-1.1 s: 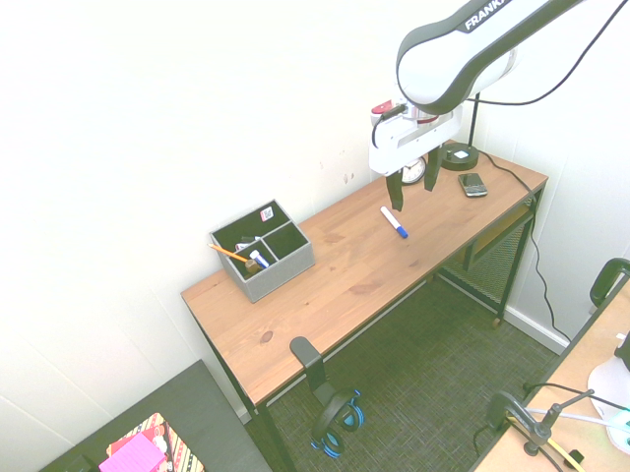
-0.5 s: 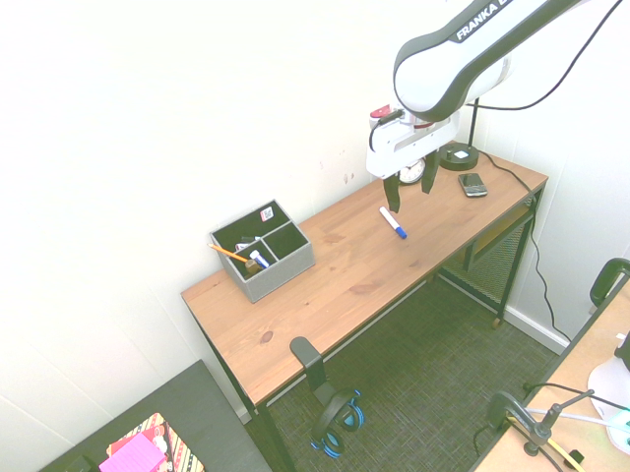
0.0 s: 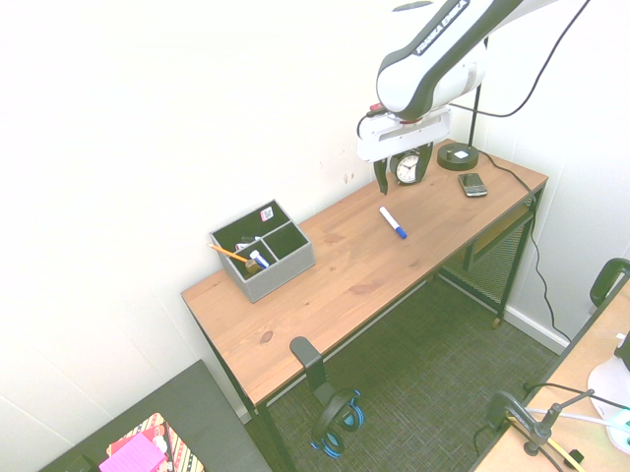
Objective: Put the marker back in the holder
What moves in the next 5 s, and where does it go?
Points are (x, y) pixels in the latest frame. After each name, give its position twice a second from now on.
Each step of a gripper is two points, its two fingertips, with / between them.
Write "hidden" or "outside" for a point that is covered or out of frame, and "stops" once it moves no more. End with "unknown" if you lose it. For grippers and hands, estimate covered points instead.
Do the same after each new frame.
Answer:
white marker with blue cap: (394, 222) (394, 222) (394, 222) (394, 222) (394, 222) (395, 222) (371, 221) (336, 220) (303, 221) (287, 239) (285, 249)
robot gripper: (385, 194)/(418, 182) (382, 210)/(415, 201) (381, 224)/(413, 216) (382, 229)/(413, 222) (390, 231)/(409, 227) (395, 233)/(405, 229) (372, 230)/(380, 228) (336, 225)/(345, 224) (301, 223)/(311, 223) (285, 238)/(295, 239) (286, 239)/(298, 240)

